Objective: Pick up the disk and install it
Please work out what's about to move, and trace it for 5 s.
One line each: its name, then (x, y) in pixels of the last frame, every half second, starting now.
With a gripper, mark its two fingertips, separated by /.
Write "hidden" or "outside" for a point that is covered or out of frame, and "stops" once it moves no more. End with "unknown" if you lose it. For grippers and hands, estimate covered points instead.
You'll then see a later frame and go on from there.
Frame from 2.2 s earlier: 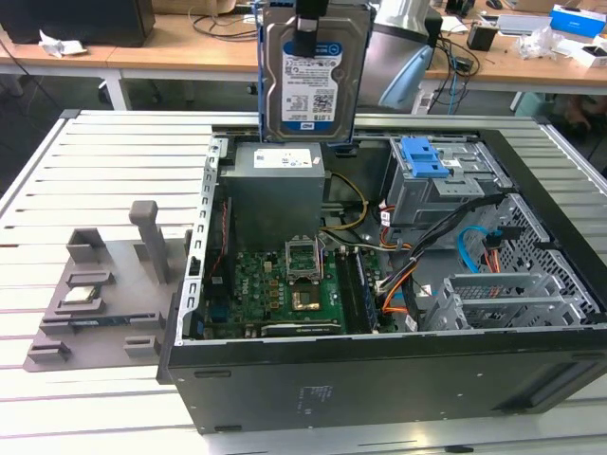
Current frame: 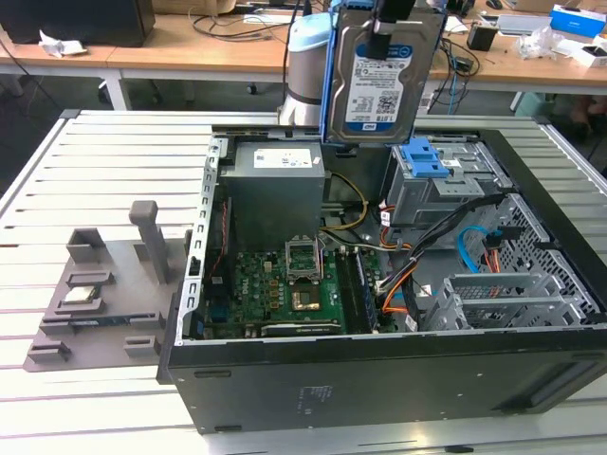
hard disk in blue caddy: (379, 74) (395, 74) (400, 74) (403, 75) (405, 79) (410, 88) (417, 98) (424, 109) (429, 116) (432, 122) (436, 129)
black robot gripper: (377, 58)/(374, 50) (393, 59)/(389, 51) (399, 59)/(395, 51) (401, 60)/(397, 53) (403, 64)/(399, 56) (409, 74)/(404, 66) (415, 85)/(410, 77) (422, 97)/(417, 88) (427, 105)/(421, 95) (430, 111)/(425, 101) (435, 118)/(428, 108)

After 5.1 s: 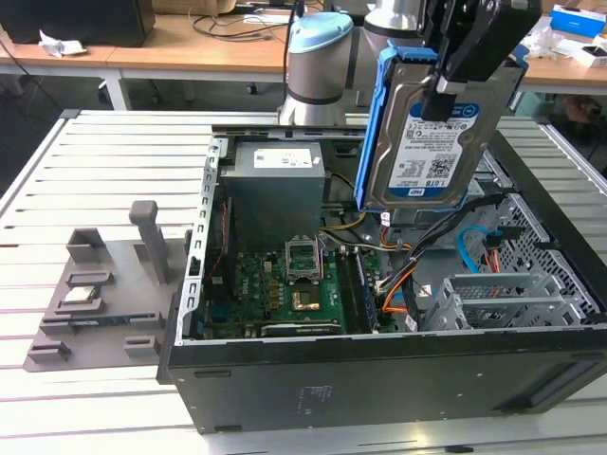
hard disk in blue caddy: (437, 131) (441, 139) (446, 147) (451, 156) (456, 165) (462, 176) (466, 185) (470, 194) (474, 202) (478, 210) (477, 208)
black robot gripper: (435, 119)/(429, 109) (440, 128)/(433, 117) (445, 137)/(438, 126) (451, 147)/(443, 136) (457, 158)/(449, 146) (463, 170)/(455, 157) (469, 180)/(460, 167) (474, 190)/(465, 176) (479, 200)/(469, 185) (484, 209)/(473, 193) (484, 208)/(473, 192)

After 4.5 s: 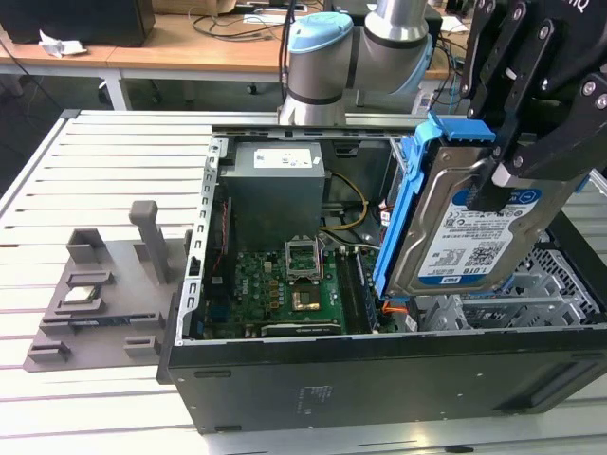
hard disk in blue caddy: (478, 210) (477, 208) (480, 207) (488, 209) (496, 210) (504, 211) (510, 215) (513, 221) (515, 227) (517, 231) (521, 230)
black robot gripper: (484, 209)/(473, 193) (484, 208)/(473, 192) (487, 207)/(477, 191) (496, 209)/(486, 193) (505, 211)/(494, 195) (514, 212)/(503, 196) (521, 216)/(509, 200) (523, 223)/(512, 207) (525, 228)/(514, 212) (527, 233)/(516, 217) (531, 231)/(520, 216)

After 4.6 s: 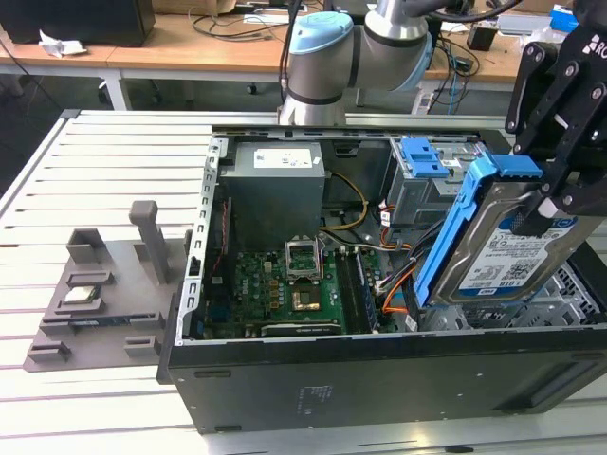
hard disk in blue caddy: (518, 232) (522, 230) (525, 227) (529, 224) (533, 222) (536, 223) (539, 224) (542, 225) (544, 227) (538, 236) (531, 246)
black robot gripper: (527, 234)/(516, 218) (532, 231)/(521, 215) (537, 227)/(525, 212) (542, 224)/(530, 210) (546, 221)/(535, 207) (550, 222)/(538, 208) (553, 224)/(542, 210) (556, 225)/(545, 211) (560, 227)/(548, 212) (552, 237)/(541, 222) (545, 247)/(534, 232)

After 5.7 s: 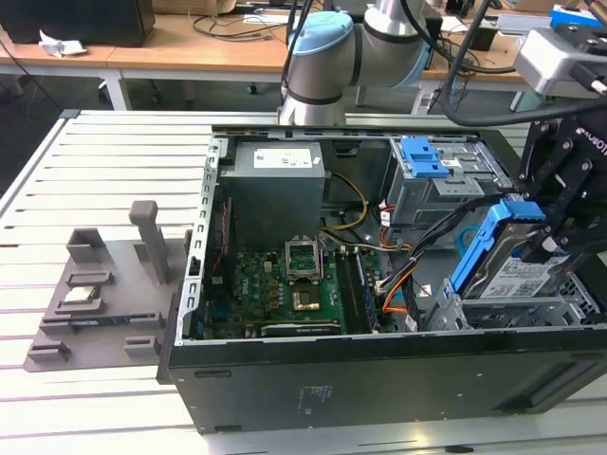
hard disk in blue caddy: (522, 260) (520, 262) (505, 284) (486, 313) stops
black robot gripper: (534, 261)/(525, 246) (533, 263)/(523, 249) (532, 265)/(518, 245) (530, 265)/(513, 238) (525, 256)/(517, 244) (524, 253)/(519, 246) (524, 252)/(519, 246) (524, 248)/(519, 242) (525, 242)/(520, 235) (525, 240)/(520, 233) (522, 234)/(517, 227)

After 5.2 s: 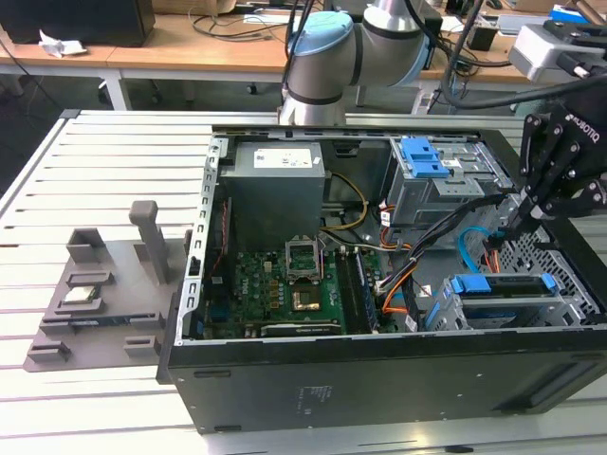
black robot gripper: (521, 231)/(516, 225) (516, 220)/(511, 214) (513, 217)/(509, 212) (512, 218)/(507, 212) (510, 219)/(506, 213) (511, 223)/(506, 217) (511, 228)/(506, 222) (512, 233)/(507, 227) (512, 238)/(507, 232) stops

